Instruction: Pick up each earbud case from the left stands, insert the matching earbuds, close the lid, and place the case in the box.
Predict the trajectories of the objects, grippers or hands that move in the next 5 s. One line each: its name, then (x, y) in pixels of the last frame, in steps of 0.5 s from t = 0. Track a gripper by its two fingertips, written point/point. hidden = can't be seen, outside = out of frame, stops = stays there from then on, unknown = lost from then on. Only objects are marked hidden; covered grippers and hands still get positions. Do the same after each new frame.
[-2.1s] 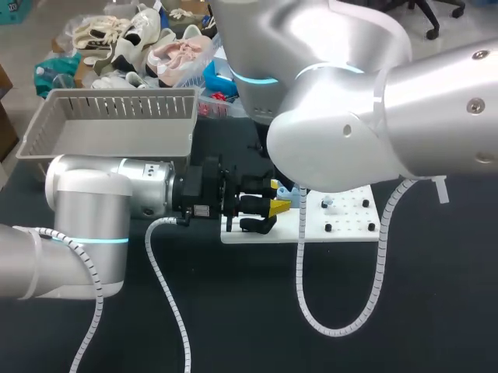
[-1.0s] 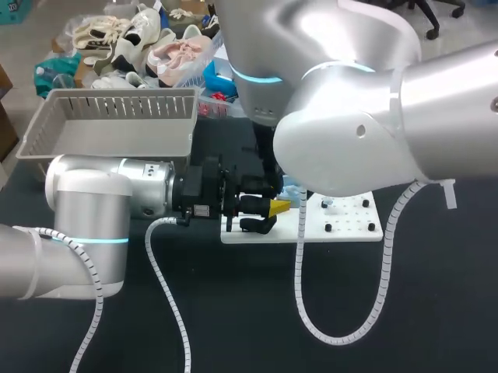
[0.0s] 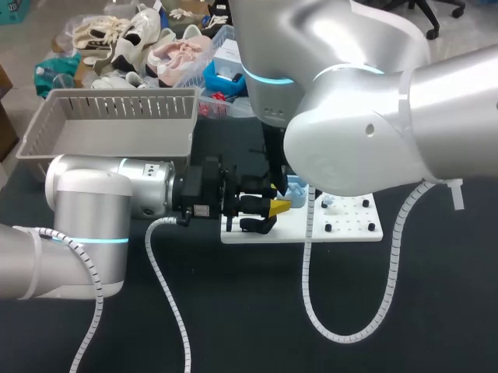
robot's right gripper: (290, 194)/(314, 199) (293, 194)/(318, 200) (292, 192)/(318, 198) (288, 198)/(320, 206) (295, 197)/(327, 204) (295, 194)/(327, 203) (318, 180)/(357, 194) (338, 181)/(378, 199) (344, 188)/(370, 198) (331, 194)/(352, 202) (324, 198)/(343, 204)

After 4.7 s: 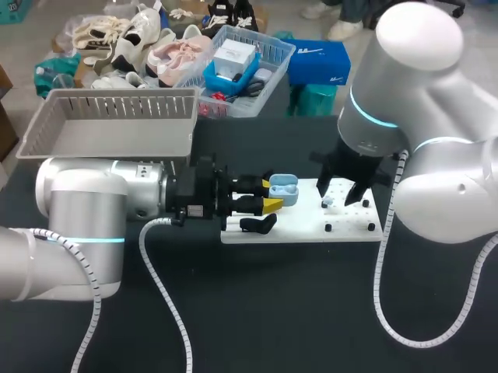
light blue earbud: (328, 201) (328, 201) (328, 201) (328, 201) (328, 201) (328, 201) (328, 201) (328, 201) (329, 191) (335, 173) (318, 162)
robot's right gripper: (326, 195)/(347, 202) (323, 199)/(342, 205) (322, 201)/(339, 207) (321, 202)/(337, 208) (322, 202)/(336, 207) (322, 202)/(336, 207) (322, 202)/(335, 207) (325, 203)/(333, 206) (326, 193)/(332, 196) (335, 176)/(342, 179) (315, 162)/(323, 164)

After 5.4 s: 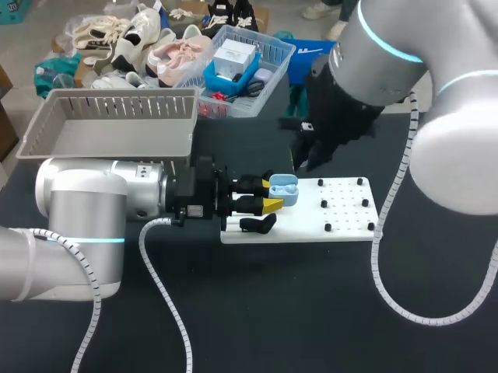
light blue earbud: (303, 165) (293, 166) (290, 169) (290, 173) (284, 178) (284, 182) (283, 183) (281, 184) (281, 185) stops
robot's right gripper: (300, 167)/(308, 167) (286, 171)/(294, 171) (281, 166)/(289, 166) (288, 170)/(295, 169) (282, 178)/(289, 176) (280, 181)/(287, 180) (279, 183)/(286, 182) (277, 183)/(284, 182) (277, 184)/(284, 182) (276, 186)/(283, 184) (277, 189)/(283, 188)

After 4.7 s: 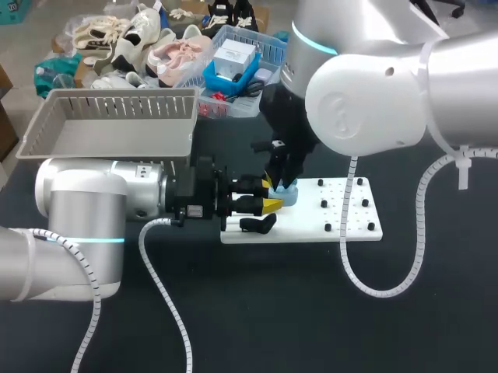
light blue earbud case: (283, 190) (283, 190) (283, 190) (283, 190) (283, 190) (283, 190) (283, 190) (283, 190) (283, 193) (276, 185) (245, 158)
robot's left gripper: (281, 193)/(282, 203) (281, 193)/(282, 203) (281, 193)/(282, 203) (281, 193)/(282, 203) (281, 193)/(282, 203) (281, 193)/(282, 203) (281, 193)/(282, 203) (281, 193)/(282, 203) (281, 193)/(282, 203) (276, 185)/(277, 195) (245, 157)/(247, 167)
robot's right gripper: (276, 187)/(283, 186) (274, 190)/(284, 188) (272, 190)/(286, 186) (272, 175)/(294, 170) (276, 169)/(322, 166) (282, 163)/(329, 165) (287, 166)/(334, 169) (289, 173)/(336, 175) (290, 173)/(339, 175) (311, 170)/(360, 172) (322, 172)/(370, 174)

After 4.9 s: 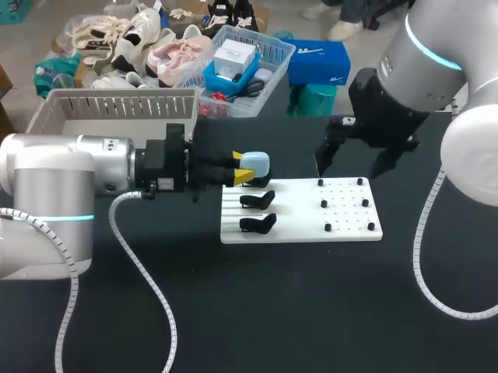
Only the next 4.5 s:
light blue earbud case: (254, 165) (209, 133) (174, 131) (153, 131) hidden hidden hidden hidden hidden hidden
robot's left gripper: (252, 164)/(253, 174) (204, 133)/(207, 142) (160, 135)/(165, 141) (141, 131)/(148, 136) (141, 131)/(155, 140) (151, 122)/(169, 143) (163, 141)/(176, 166) (163, 156)/(171, 182) (168, 161)/(174, 189) (168, 161)/(174, 189)

